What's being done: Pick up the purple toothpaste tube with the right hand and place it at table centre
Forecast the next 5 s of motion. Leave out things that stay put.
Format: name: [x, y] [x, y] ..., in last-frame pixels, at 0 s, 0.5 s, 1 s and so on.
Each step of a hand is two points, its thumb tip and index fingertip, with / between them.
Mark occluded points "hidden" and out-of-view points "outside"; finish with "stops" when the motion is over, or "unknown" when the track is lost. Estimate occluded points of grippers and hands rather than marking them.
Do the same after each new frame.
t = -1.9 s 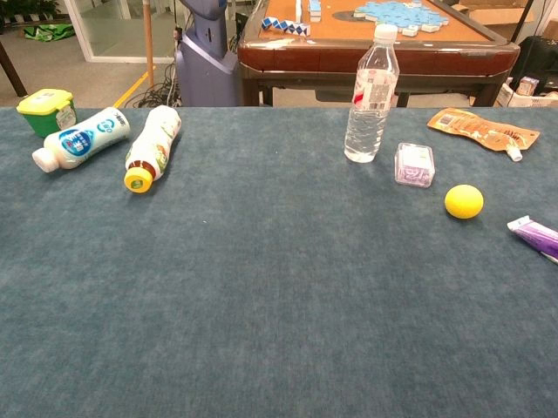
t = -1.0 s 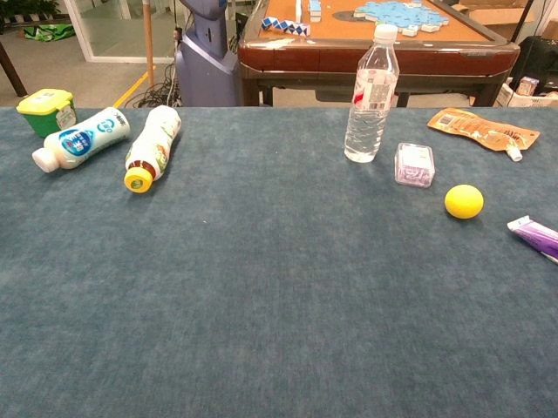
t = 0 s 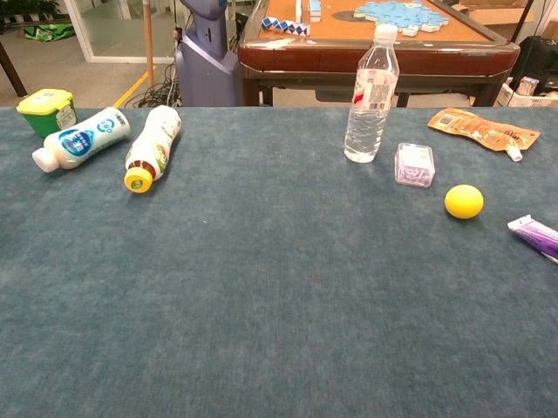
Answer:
purple toothpaste tube: [555, 246] [556, 246] [556, 246] [556, 247] [556, 251] [553, 254] [551, 252] [551, 252] [551, 252] [549, 251] [542, 245]
right robot hand: outside outside outside outside outside [547, 271]/[487, 193] [556, 267]/[508, 195] [556, 268]/[534, 220] [556, 265]/[538, 235] [546, 263]/[536, 238] [535, 254]/[529, 233]

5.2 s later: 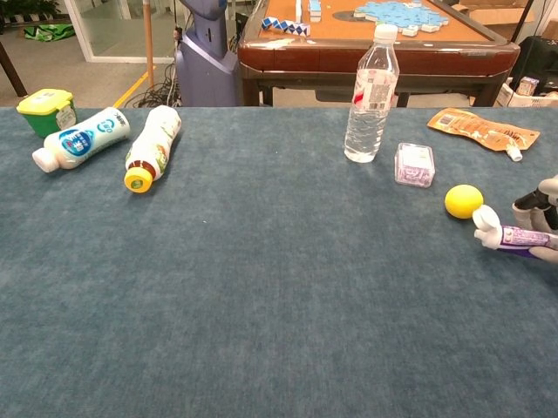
purple toothpaste tube: [539, 243] [488, 201] [408, 175] [345, 177] [310, 183] [291, 182] [290, 171] [286, 158] [292, 152] [290, 157] [244, 168]
right robot hand: [530, 250]/[526, 231] [475, 207]/[465, 185] [395, 180]/[381, 159] [333, 182]/[319, 162] [299, 188]/[285, 167] [277, 188]/[266, 167] [278, 175]/[266, 154] [277, 161]/[266, 140] [284, 155]/[275, 133] [282, 159]/[276, 135] [236, 169]/[235, 144]
left robot hand: outside outside [12, 142]/[80, 77] [82, 170]/[162, 120] [129, 180]/[211, 136] [152, 186]/[232, 144] [140, 189]/[217, 148] [135, 190]/[208, 150] [107, 165]/[172, 105] [41, 125]/[99, 47] [0, 94]/[75, 20]

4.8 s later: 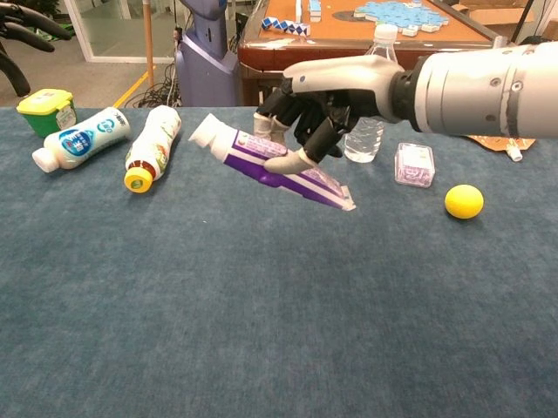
purple toothpaste tube: [272, 165] [206, 172] [156, 169] [106, 158] [77, 146] [66, 139] [62, 140] [61, 138] [139, 169] [231, 233] [235, 257]
right robot hand: [265, 165]/[262, 141] [197, 172]/[201, 147] [147, 168]/[157, 145] [95, 156]/[110, 135] [65, 142]/[83, 123] [55, 135]/[75, 118] [50, 135]/[70, 119] [48, 132]/[68, 117] [128, 167]/[137, 145] [222, 237]/[216, 218] [287, 201]/[252, 142]
left robot hand: [0, 113]/[71, 37] [0, 69]/[88, 3] [0, 45]/[129, 4] [10, 17]/[159, 11] [21, 4]/[169, 11] [11, 4]/[157, 13] [9, 4]/[155, 13] [9, 4]/[156, 6] [0, 9]/[127, 3] [31, 2]/[123, 9] [31, 49]/[87, 29]

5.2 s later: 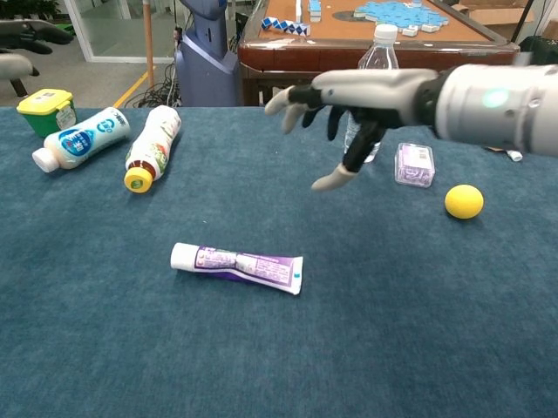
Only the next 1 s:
right robot hand: [313, 187]/[266, 111] [491, 152]/[463, 98] outside

